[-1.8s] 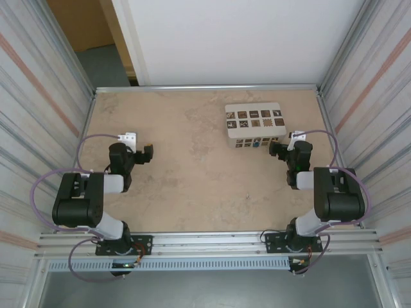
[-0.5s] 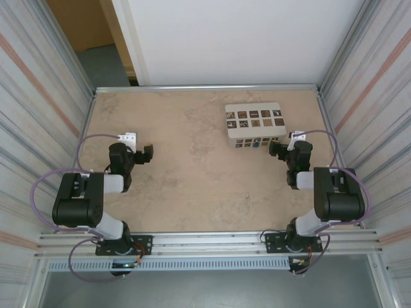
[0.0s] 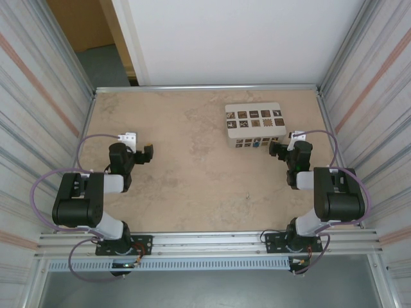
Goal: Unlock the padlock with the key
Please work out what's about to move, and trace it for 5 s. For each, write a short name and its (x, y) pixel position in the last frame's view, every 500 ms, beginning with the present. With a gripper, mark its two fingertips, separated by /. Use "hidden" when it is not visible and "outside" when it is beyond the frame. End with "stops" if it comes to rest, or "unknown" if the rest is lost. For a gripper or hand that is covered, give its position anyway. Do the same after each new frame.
white tin box with picture squares: (255, 124) (255, 124) (255, 124) (255, 124) (252, 125) (249, 126) (237, 129) (223, 134) (216, 137) stops
small blue padlock: (256, 144) (256, 144) (256, 144) (256, 144) (252, 144) (248, 145) (233, 149) (217, 154) (212, 157) stops
robot's left gripper: (128, 143)/(149, 145) (124, 133)/(147, 135) (154, 129)/(175, 128) (198, 132)/(216, 130) (218, 129)/(233, 125) (224, 131)/(239, 126) (210, 131)/(225, 125) (192, 135)/(208, 128) (187, 135)/(202, 127) (172, 128)/(189, 122) (164, 149)/(181, 145)
robot's right gripper: (275, 141)/(296, 144) (290, 133)/(311, 139) (289, 130)/(305, 141) (280, 125)/(293, 136) (273, 122)/(285, 132) (266, 123)/(279, 132) (250, 134)/(263, 140) (229, 145)/(244, 149) (228, 147)/(244, 151) (245, 144)/(263, 149) (253, 165)/(272, 170)

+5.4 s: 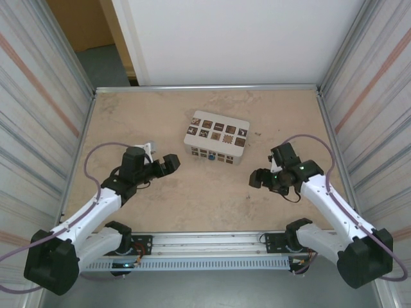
robot's left gripper: (163, 166)/(179, 160) (162, 171)/(178, 165) (161, 172)/(177, 165) (160, 172)/(176, 166) (160, 173)/(176, 167) (160, 170)/(176, 164) (171, 162)/(182, 151) (193, 161)/(194, 142) (211, 161)/(208, 144) (211, 154)/(209, 144) (209, 150)/(209, 147)
robot's right gripper: (252, 183)/(270, 187) (246, 194)/(257, 197) (246, 195)/(255, 198) (247, 195)/(253, 196) (248, 195)/(249, 195) (243, 187)/(244, 187) (233, 168)/(233, 168) (222, 150)/(222, 150) (210, 148)/(210, 148) stops

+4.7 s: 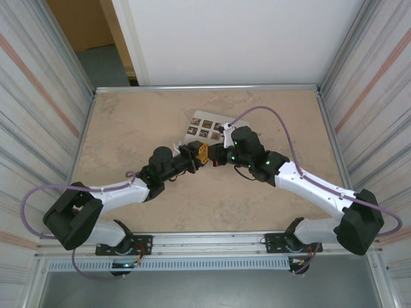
small metal key: hidden hidden hidden (201, 145) (200, 136) (203, 135) (203, 135) (202, 134) (203, 136) (208, 140) (221, 142)
robot's left gripper: (210, 151)/(209, 146) (209, 151)/(209, 149) (209, 149)/(209, 149) (198, 135)/(198, 135) (203, 129)/(203, 129) (203, 127)/(203, 127) (203, 127)/(203, 127) (203, 126)/(203, 126) (202, 126)/(202, 126) (188, 130)/(195, 128) (170, 151)/(186, 150)
robot's right gripper: (207, 149)/(207, 149) (208, 147)/(209, 147) (210, 148)/(210, 148) (221, 143)/(231, 142) (216, 139)/(222, 138) (204, 141)/(209, 140) (201, 140)/(203, 139) (201, 138)/(203, 138) (201, 138)/(202, 138) (210, 146)/(210, 146) (226, 151)/(226, 151)

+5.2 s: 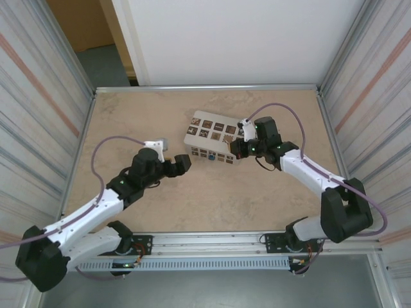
small metal key: (227, 142) (225, 141) (224, 142) (221, 143) (219, 144) (218, 144) (218, 144) (218, 144) (218, 146) (220, 157) (222, 175)
robot's left gripper: (172, 160)/(189, 158) (186, 165)/(201, 164) (194, 163)/(207, 161) (197, 161)/(209, 160) (201, 159)/(210, 160) (202, 158)/(210, 158) (205, 158)/(211, 158) (206, 159)/(211, 158) (207, 158)/(211, 158) (206, 161)/(209, 160) (209, 162)/(212, 160)
robot's right gripper: (229, 146)/(229, 146) (227, 144)/(227, 144) (226, 146)/(226, 146) (222, 148)/(222, 148) (220, 149)/(220, 149) (220, 149)/(220, 149) (220, 149)/(220, 149) (220, 149)/(220, 149) (220, 151)/(220, 151) (225, 154)/(225, 154) (225, 181)/(225, 181)

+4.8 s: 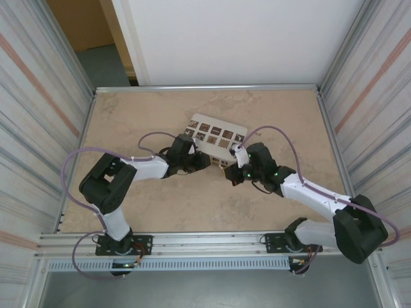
small metal key: (221, 167) (222, 179) (221, 171) (219, 166) (219, 164) (218, 163) (218, 162) (217, 162) (217, 162) (218, 160) (217, 158)
robot's right gripper: (224, 170)/(224, 170) (224, 182)/(224, 182) (222, 177)/(222, 177) (220, 170)/(220, 170) (220, 170)/(220, 170) (220, 169)/(220, 169) (219, 168)/(219, 168) (219, 168)/(219, 168) (219, 167)/(219, 167) (218, 165)/(218, 165) (218, 161)/(218, 161)

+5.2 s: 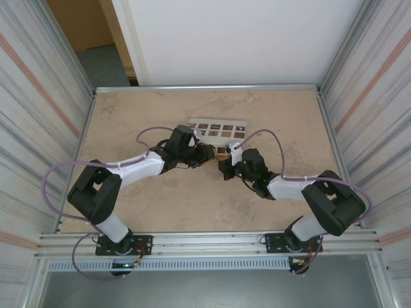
small blue padlock: hidden hidden hidden hidden (218, 164) (215, 164) (212, 164) (209, 165) stops
small metal key: (217, 157) (218, 159) (221, 164) (222, 166) (222, 167) (218, 167) (215, 168) (212, 169) stops
robot's left gripper: (213, 159)/(216, 157) (213, 161)/(216, 159) (217, 166)/(221, 165) (217, 169)/(223, 165) (202, 167)/(210, 163) (188, 173)/(197, 167) (187, 169)/(193, 162) (193, 170)/(197, 163) (199, 172)/(202, 165) (205, 169)/(207, 163) (207, 166)/(208, 162)
robot's right gripper: (217, 160)/(217, 160) (217, 162)/(217, 162) (222, 168)/(222, 168) (223, 170)/(223, 170) (222, 170)/(222, 170) (219, 170)/(219, 170) (213, 171)/(213, 171) (211, 172)/(211, 172) stops

